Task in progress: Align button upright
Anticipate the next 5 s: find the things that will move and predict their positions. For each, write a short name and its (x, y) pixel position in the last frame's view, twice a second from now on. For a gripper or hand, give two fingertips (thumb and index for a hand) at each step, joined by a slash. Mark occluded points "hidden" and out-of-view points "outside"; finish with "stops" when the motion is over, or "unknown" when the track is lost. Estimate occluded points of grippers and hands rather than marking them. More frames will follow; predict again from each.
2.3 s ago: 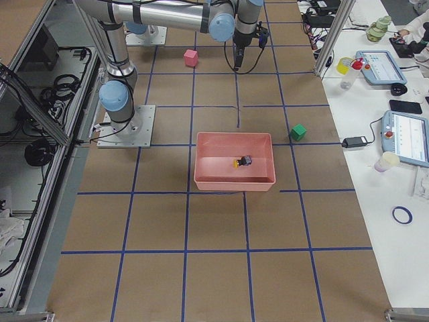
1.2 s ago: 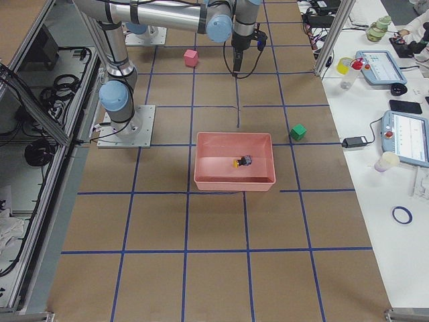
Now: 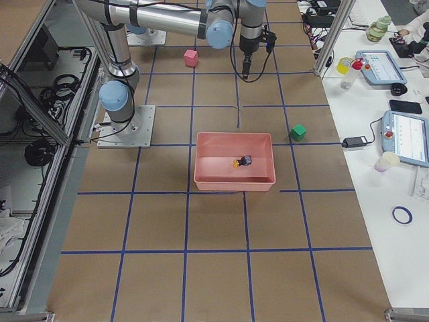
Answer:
robot's right gripper: (247, 66)/(245, 80) (248, 80)/(247, 94) (250, 102)/(250, 117) (246, 130)/(247, 146) (241, 146)/(240, 162) (239, 152)/(237, 167) (237, 154)/(234, 170) (235, 154)/(232, 170) (233, 159)/(231, 167) (235, 161)/(235, 161) (242, 154)/(242, 154)

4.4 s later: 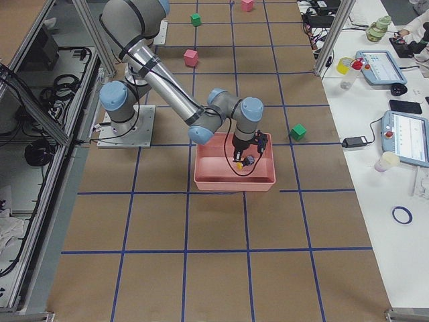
robot's right gripper: (235, 162)/(235, 162) (241, 155)/(241, 155) (242, 153)/(242, 155) (233, 148)/(233, 162) (226, 148)/(225, 164) (224, 150)/(223, 167) (240, 154)/(240, 171) (248, 153)/(246, 170) (248, 153)/(247, 170) (247, 155)/(251, 171) (247, 155)/(252, 171)

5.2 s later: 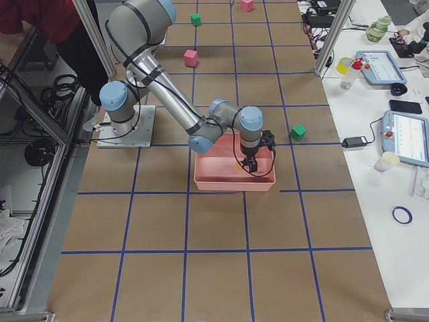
yellow-capped push button: (245, 162) (246, 162) (247, 163) (249, 158) (252, 152) (255, 129) (260, 97) (263, 68) (261, 67) (258, 66) (255, 67)
robot's right gripper: (246, 155)/(251, 172) (245, 157)/(250, 173) (245, 162)/(247, 170) (246, 155)/(247, 163) (250, 149)/(251, 157) (258, 119)/(259, 126) (261, 81)/(262, 87) (263, 64)/(263, 69) (260, 62)/(259, 68) (254, 61)/(253, 69) (253, 54)/(250, 67)

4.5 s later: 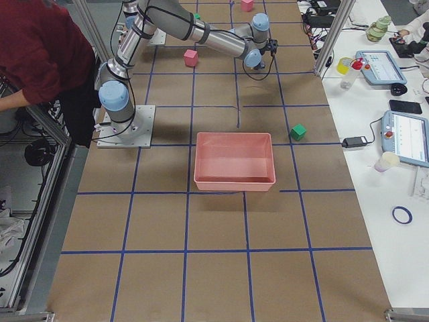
yellow-capped push button: (258, 66) (255, 67) (252, 68) (250, 68) (250, 68) (250, 68) (250, 68) (250, 68) (249, 67) (247, 64) (245, 60)
robot's left gripper: outside outside outside (242, 8)/(247, 18) (240, 34)/(247, 43) (242, 54)/(250, 62) (243, 60)/(252, 68) (242, 65)/(251, 73) (244, 67)/(249, 73) (248, 67)/(251, 70) (247, 58)/(251, 61)
robot's right gripper: (254, 60)/(253, 69) (253, 54)/(251, 67) (248, 55)/(250, 67) (241, 56)/(244, 69) (239, 60)/(243, 74) (238, 63)/(242, 76) (236, 64)/(242, 77) (237, 64)/(242, 77) (238, 63)/(244, 75) stops

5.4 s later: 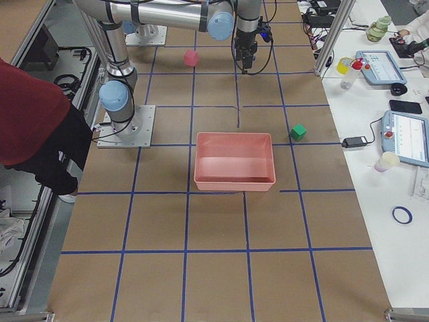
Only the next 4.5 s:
yellow-capped push button: (244, 57) (241, 61) (239, 64) (237, 67) stops
bystander's hand: outside outside outside outside outside outside outside outside (30, 91)/(35, 99) (55, 59)/(58, 65)
robot's left gripper: (243, 58)/(248, 60) (237, 62)/(242, 63) (233, 64)/(238, 66) (230, 64)/(238, 68) (235, 51)/(248, 56) (242, 23)/(254, 30) outside/(244, 5) outside outside outside

